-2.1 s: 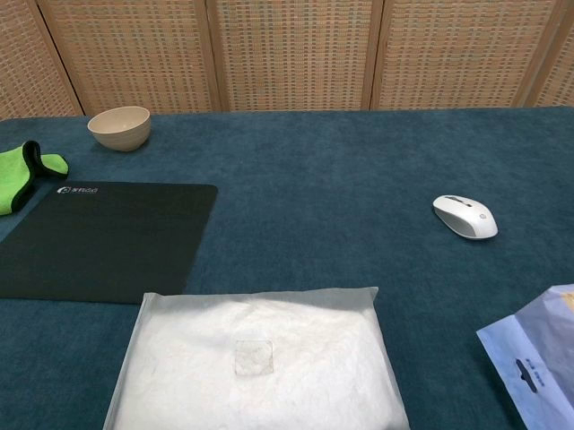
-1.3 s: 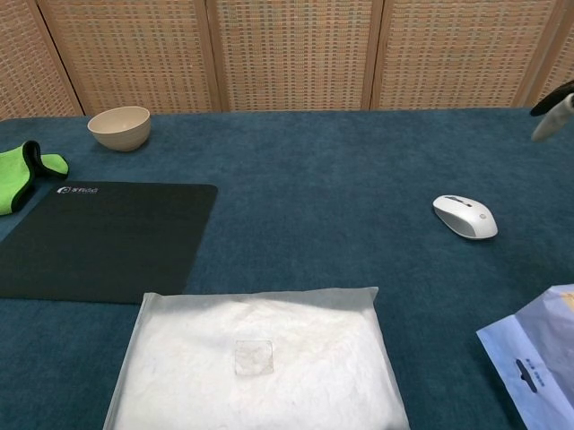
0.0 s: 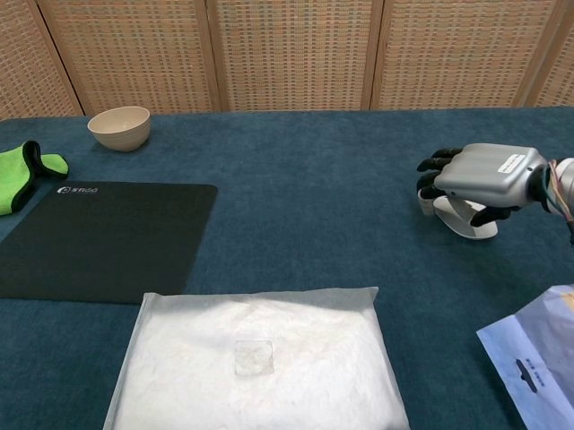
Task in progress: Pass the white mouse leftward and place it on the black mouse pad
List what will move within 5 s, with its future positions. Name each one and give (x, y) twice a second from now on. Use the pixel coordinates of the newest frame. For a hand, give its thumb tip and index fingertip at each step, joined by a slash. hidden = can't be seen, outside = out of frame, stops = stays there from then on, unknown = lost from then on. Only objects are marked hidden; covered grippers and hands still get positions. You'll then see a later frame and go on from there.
white computer mouse: (465, 217) (498, 221) (515, 226) (515, 226) (515, 226) (478, 211) (423, 202) (352, 218) (305, 240) stops
right robot hand: (450, 201)/(429, 213) (493, 190)/(473, 198) (532, 193)/(486, 171) (541, 245)/(468, 192) (520, 254)/(473, 219) (485, 235)/(450, 215) (439, 227)/(403, 213) (370, 240)/(328, 235) (325, 261)/(272, 261) (376, 224)/(273, 211) (495, 138)/(396, 99)

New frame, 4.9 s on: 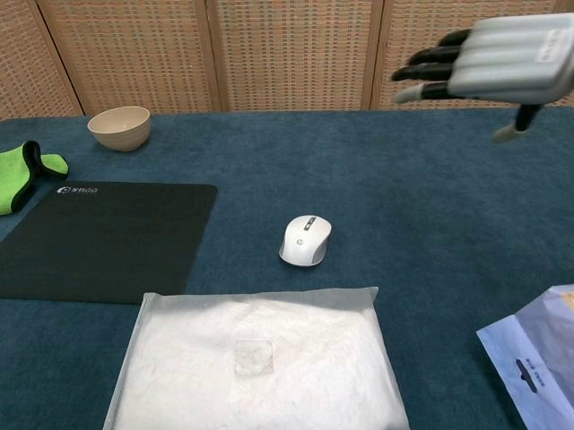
white computer mouse: (305, 240) (305, 240) (305, 240) (305, 240) (305, 240) (305, 240) (295, 234) (271, 210) (173, 196) (111, 217) (99, 229)
left robot hand: outside outside (100, 176)/(212, 95) (157, 194)/(268, 152) (229, 223)/(338, 218) (258, 242)/(356, 247) (264, 242)/(326, 244) (247, 221)/(292, 219) (146, 208)/(190, 203) (81, 230)/(127, 221) (69, 241)/(114, 234)

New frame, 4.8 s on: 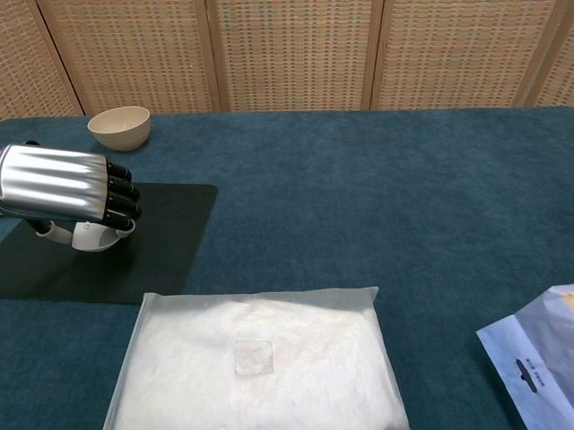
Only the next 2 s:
left robot hand: (72, 239)/(117, 233) (64, 243)/(109, 236) (67, 192)/(135, 155) (69, 151)/(156, 90) outside

